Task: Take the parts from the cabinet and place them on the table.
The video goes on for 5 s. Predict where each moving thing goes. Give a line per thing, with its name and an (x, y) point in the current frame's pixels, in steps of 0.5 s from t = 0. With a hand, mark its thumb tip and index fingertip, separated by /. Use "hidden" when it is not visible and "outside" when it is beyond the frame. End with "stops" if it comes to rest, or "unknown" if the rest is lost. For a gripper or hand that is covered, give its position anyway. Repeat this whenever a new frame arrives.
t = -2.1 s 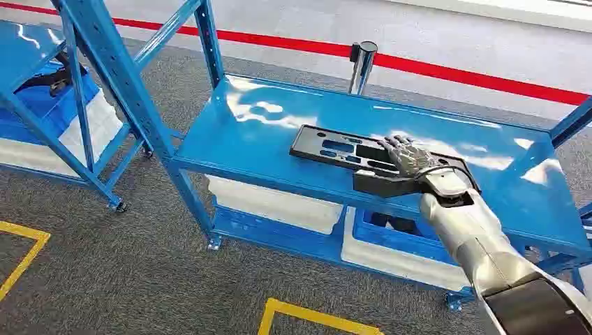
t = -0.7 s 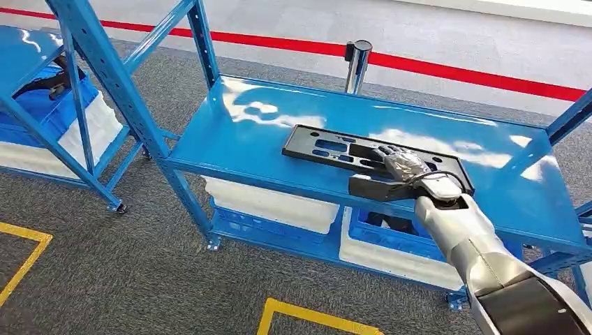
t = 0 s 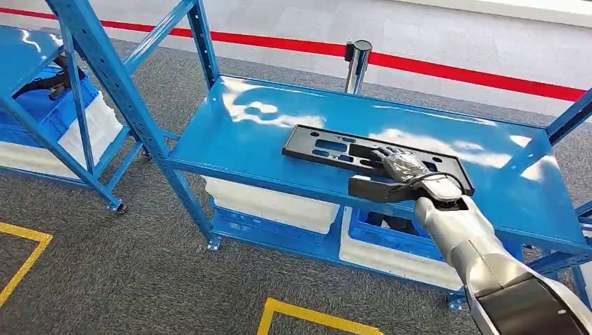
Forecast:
black plastic license plate bracket: (377, 159) (377, 159) (377, 159) (380, 161) (383, 165) (376, 164) (345, 155) (340, 154) (341, 135) (347, 119) (366, 116)
right robot hand: (374, 180)/(372, 151) (374, 180)/(371, 151) (374, 180)/(371, 151) (375, 179)/(373, 153) (377, 178)/(378, 157) (373, 175)/(376, 157) (359, 178)/(367, 158) (360, 190)/(372, 167) (359, 191)/(377, 167) (359, 194)/(379, 167) (360, 205)/(393, 171)

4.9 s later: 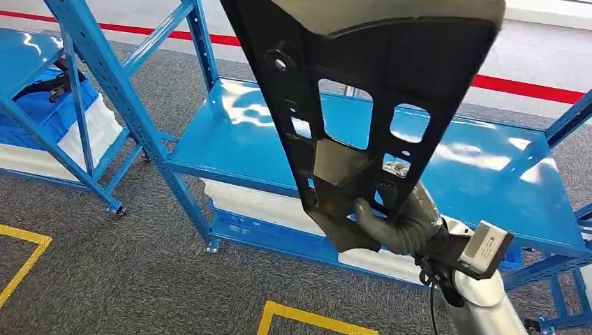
black plastic license plate bracket: (361, 116) (383, 117) (388, 120) (385, 120) (386, 119) (388, 118) (388, 118) (386, 115) (392, 111) (398, 106) (403, 96)
right robot hand: (359, 202)/(388, 167) (364, 217)/(405, 186) (364, 225)/(405, 195) (362, 225)/(401, 194) (362, 223)/(400, 192) (363, 222)/(401, 191) (363, 223)/(401, 191) (360, 219)/(398, 187) (364, 215)/(403, 184) (368, 211)/(408, 181) (368, 200)/(408, 170)

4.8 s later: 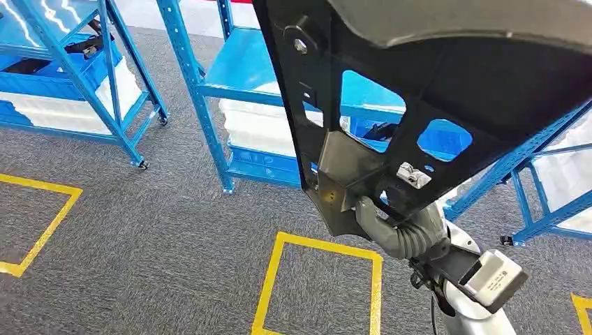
black plastic license plate bracket: (398, 96) (410, 94) (403, 89) (413, 87) (422, 85) (456, 92) (462, 97) (472, 103) (461, 102) (471, 105) (469, 104)
right robot hand: (364, 200)/(403, 169) (375, 201)/(416, 171) (365, 192)/(408, 162) (371, 189)/(413, 159) (376, 186)/(419, 155) (409, 190)/(455, 174) (417, 192)/(462, 184) (423, 196)/(468, 190) (409, 194)/(453, 185) (420, 197)/(465, 191) (421, 197)/(466, 191)
human hand: outside outside outside outside (2, 150)/(13, 158) (66, 101)/(75, 114) (127, 79)/(135, 90) (192, 61)/(198, 72) (234, 52)/(239, 64) (296, 50)/(300, 62) outside

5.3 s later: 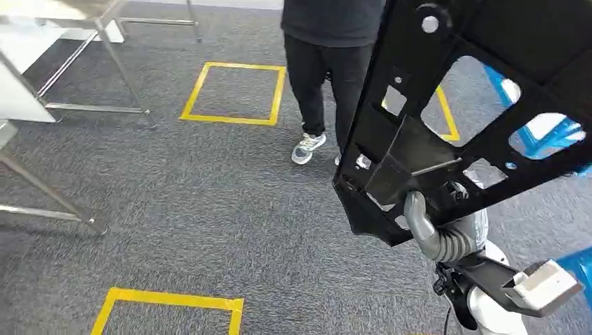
black plastic license plate bracket: (461, 100) (479, 107) (484, 109) (488, 111) (488, 110) (486, 108) (480, 105) (490, 110) (487, 108) (500, 113) (502, 112)
right robot hand: (414, 194)/(459, 187) (431, 199)/(475, 194) (435, 201)/(480, 196) (439, 204)/(485, 197) (439, 202)/(485, 197) (437, 200)/(482, 194) (431, 196)/(476, 191) (441, 202)/(487, 198) (435, 200)/(483, 194) (450, 205)/(497, 201) (452, 205)/(499, 200)

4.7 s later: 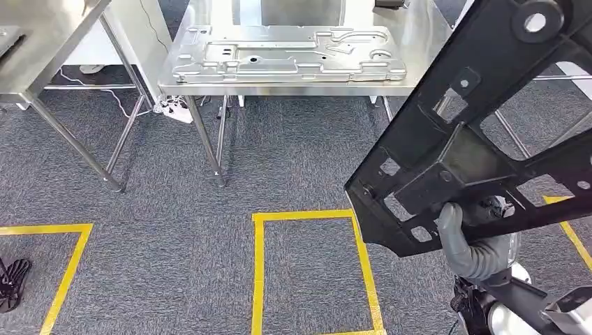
black plastic license plate bracket: (501, 113) (503, 112) (505, 113) (501, 113) (500, 113) (483, 139) (485, 143) (484, 143) (487, 147) stops
right robot hand: (451, 205)/(499, 201) (452, 205)/(500, 200) (454, 206)/(502, 202) (450, 207)/(497, 202) (447, 207)/(495, 204) (430, 235)/(475, 231) (429, 239)/(475, 236) (428, 239)/(474, 236) (432, 242)/(478, 239) stops

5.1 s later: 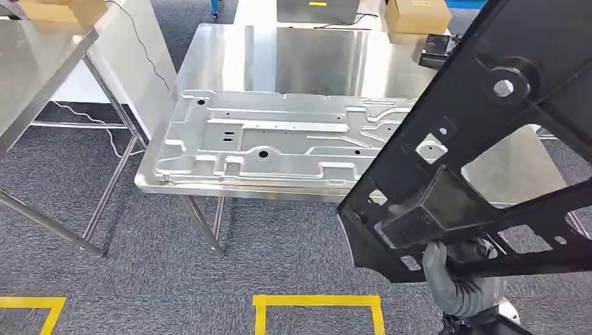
black plastic license plate bracket: (488, 150) (487, 148) (487, 151) (475, 155) (388, 194) (466, 167) (543, 140) (522, 149) (474, 163) (413, 170) (365, 176)
right robot hand: (435, 245)/(481, 243) (434, 242)/(480, 241) (434, 246)/(480, 244) (425, 241)/(467, 241) (413, 257)/(416, 222) (490, 231)/(496, 199) (567, 204)/(575, 175) (533, 190)/(539, 163) (471, 181)/(473, 157) (411, 187)/(408, 163) (363, 191)/(355, 167)

